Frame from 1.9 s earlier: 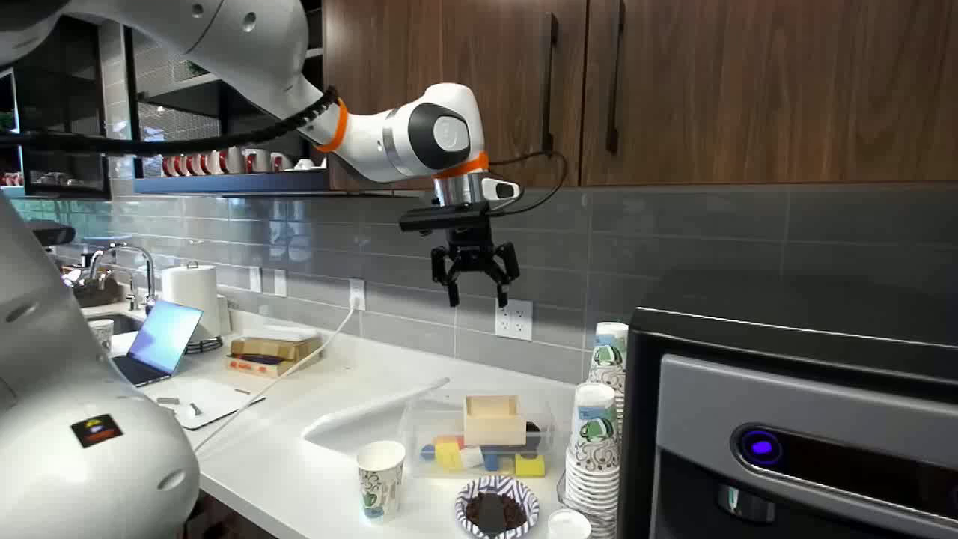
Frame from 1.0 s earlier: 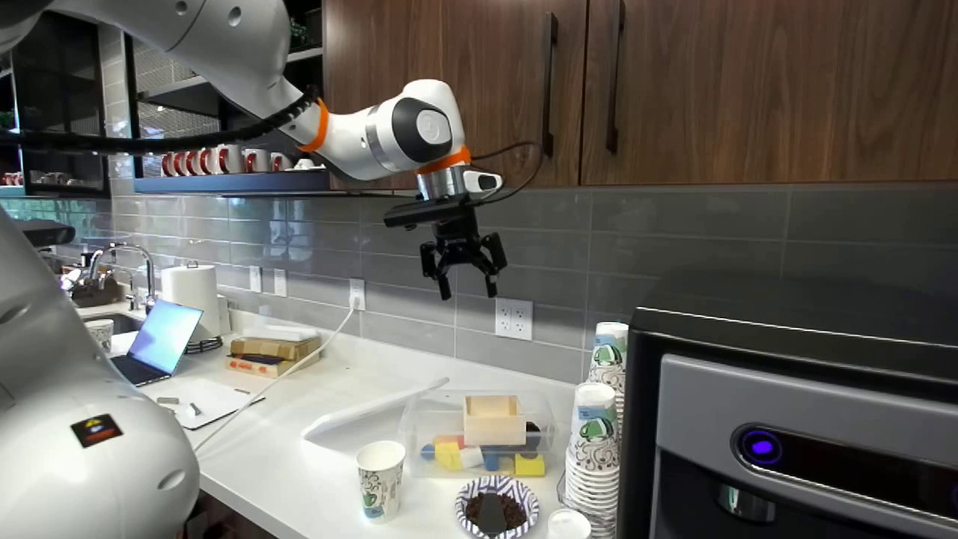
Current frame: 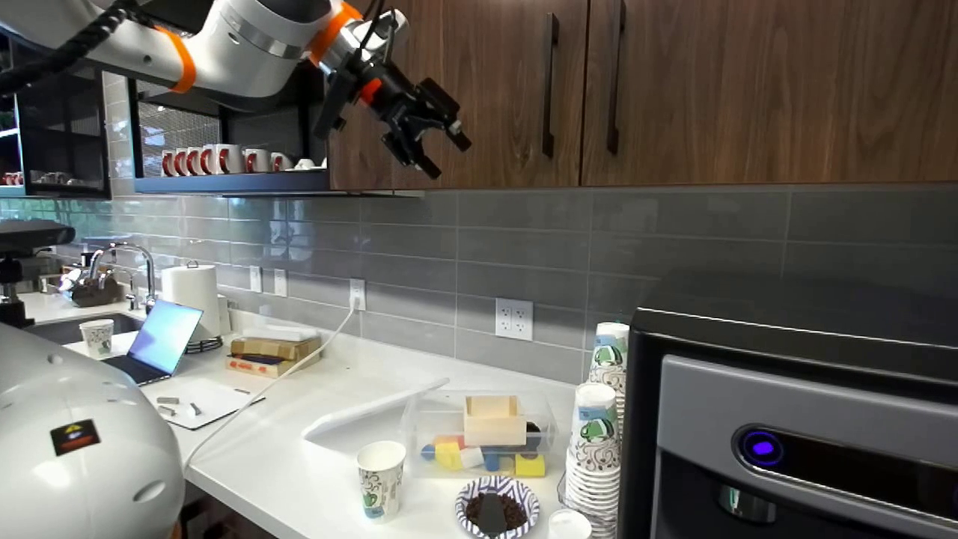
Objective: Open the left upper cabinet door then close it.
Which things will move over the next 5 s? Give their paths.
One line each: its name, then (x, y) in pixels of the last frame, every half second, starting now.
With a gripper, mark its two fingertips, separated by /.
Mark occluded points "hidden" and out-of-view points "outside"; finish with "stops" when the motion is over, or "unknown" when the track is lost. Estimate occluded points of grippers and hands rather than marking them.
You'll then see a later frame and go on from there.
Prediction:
wooden cabinet door with black handle: (454, 93) (454, 93) (454, 93) (454, 93) (454, 93) (454, 93) (452, 93) (446, 92) (433, 91) (414, 89) (395, 88)
gripper: (469, 147)/(441, 175) (487, 74)/(463, 115) (529, 43)/(505, 91) (559, 58)/(533, 102) (579, 67)/(552, 106) (591, 70)/(564, 108) (581, 67)/(559, 103) (561, 56)/(546, 94) (529, 39)/(522, 83) (478, 24)/(483, 76) (430, 17)/(447, 74)

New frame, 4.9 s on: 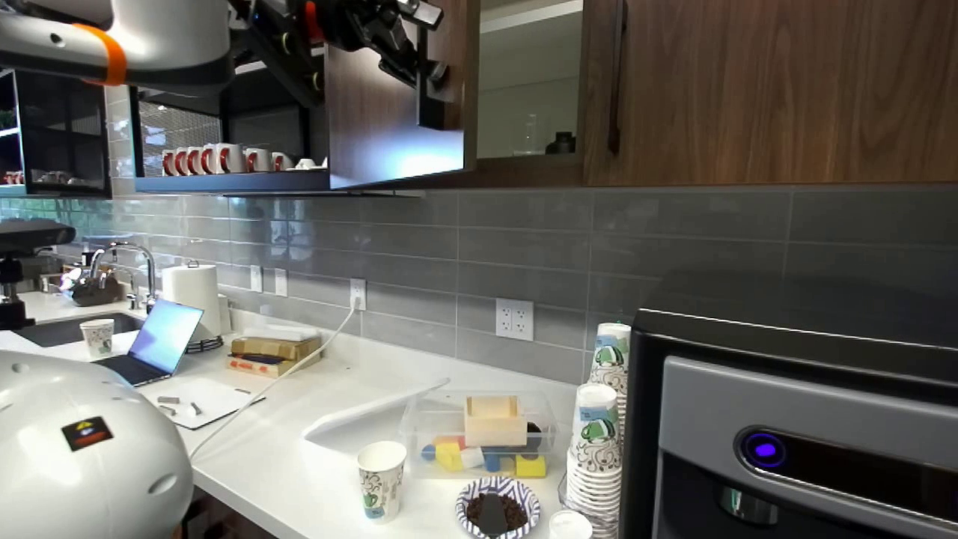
wooden cabinet door with black handle: (400, 88) (383, 87) (371, 87) (366, 86) (374, 86) (384, 87) (399, 88) (417, 89) (433, 91) (446, 92) (453, 93)
gripper: (443, 18)/(456, 74) (400, 15)/(424, 75) (370, 18)/(402, 80) (355, 18)/(392, 81) (356, 19)/(392, 81) (387, 23)/(415, 84) (441, 34)/(454, 92) (494, 46)/(491, 100) (548, 69)/(530, 113) (577, 85)/(552, 123) (587, 93)/(562, 128)

